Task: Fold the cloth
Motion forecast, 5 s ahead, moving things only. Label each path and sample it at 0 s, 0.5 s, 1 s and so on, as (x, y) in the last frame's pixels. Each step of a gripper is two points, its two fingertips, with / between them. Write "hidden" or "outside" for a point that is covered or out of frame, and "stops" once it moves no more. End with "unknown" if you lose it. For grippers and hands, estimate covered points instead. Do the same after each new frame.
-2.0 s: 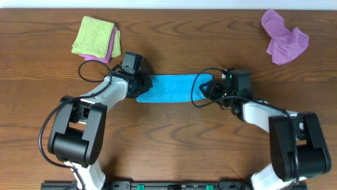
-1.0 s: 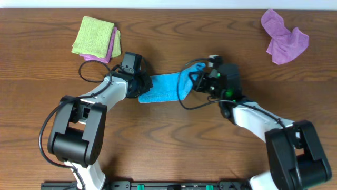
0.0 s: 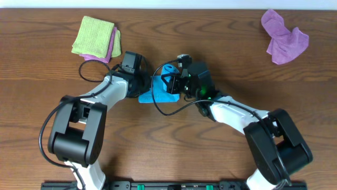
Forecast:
blue cloth: (160, 87) (157, 88) (156, 88) (155, 88) stops
robot's left gripper: (150, 85)/(150, 85) (150, 85)/(150, 85) (141, 71)/(141, 71) (128, 66)/(129, 66) (120, 65)/(120, 65) (108, 71)/(126, 60) (109, 76)/(129, 64) (116, 82)/(134, 68) (125, 98)/(140, 84) (132, 108)/(143, 92) (139, 107)/(150, 91)
robot's right gripper: (162, 77)/(162, 77) (154, 83)/(154, 83) (153, 81)/(153, 81) (144, 87)/(145, 87) (134, 94)/(143, 90) (155, 71)/(171, 66) (211, 80)/(231, 76) (221, 121)/(242, 117) (220, 130)/(240, 127) stops

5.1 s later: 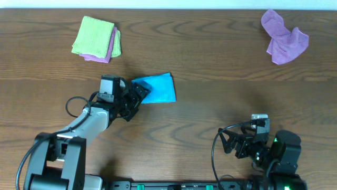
blue cloth: (154, 89) (155, 87) (157, 85) (158, 66) (130, 17) (104, 7) (95, 5) (96, 13) (98, 17) (100, 18) (103, 18)
robot's left gripper: (140, 106)/(151, 90) (144, 100)/(152, 86) (150, 91)/(151, 90) (154, 63)/(155, 63) (121, 7)/(121, 6) outside outside (87, 2)/(87, 2) (91, 13)/(91, 13) (97, 15)/(97, 15) (95, 4)/(95, 4)

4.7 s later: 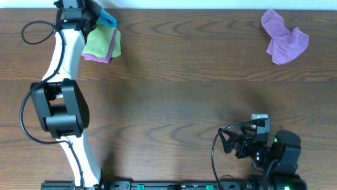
blue cloth: (102, 17) (103, 18) (104, 21) (104, 27) (102, 29) (99, 31) (97, 32) stops
robot's left gripper: (95, 8)/(95, 7) (96, 5)/(96, 5) (100, 25)/(100, 25) (98, 38)/(98, 37) (94, 38)/(94, 38) (90, 40)/(90, 39) (81, 44)/(90, 37) (77, 46)/(92, 36) (77, 30)/(79, 28) (88, 18)/(89, 17) (98, 24)/(98, 24)

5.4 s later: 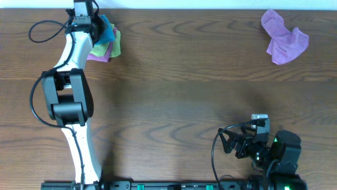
robot's left gripper: (97, 25)/(97, 24) (96, 27)/(96, 26) (92, 24)/(93, 23) (79, 12)/(88, 6) (74, 16)/(95, 3) (84, 27)/(105, 14) (85, 32)/(109, 23) (79, 30)/(105, 21) (69, 65)/(97, 56) (74, 106)/(101, 98) (78, 126)/(103, 119)

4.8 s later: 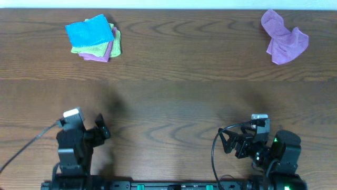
robot's left gripper: (77, 122)/(102, 114) (80, 134)/(105, 128) (80, 138)/(106, 134) (83, 137)/(110, 135) stops
robot's right gripper: (220, 130)/(240, 127) (220, 130)/(240, 127) (220, 130)/(240, 127) (220, 130)/(240, 127) (220, 130)/(240, 127) (225, 125)/(248, 123) (230, 129)/(257, 120) (235, 127)/(263, 124) (240, 125)/(267, 127) stops

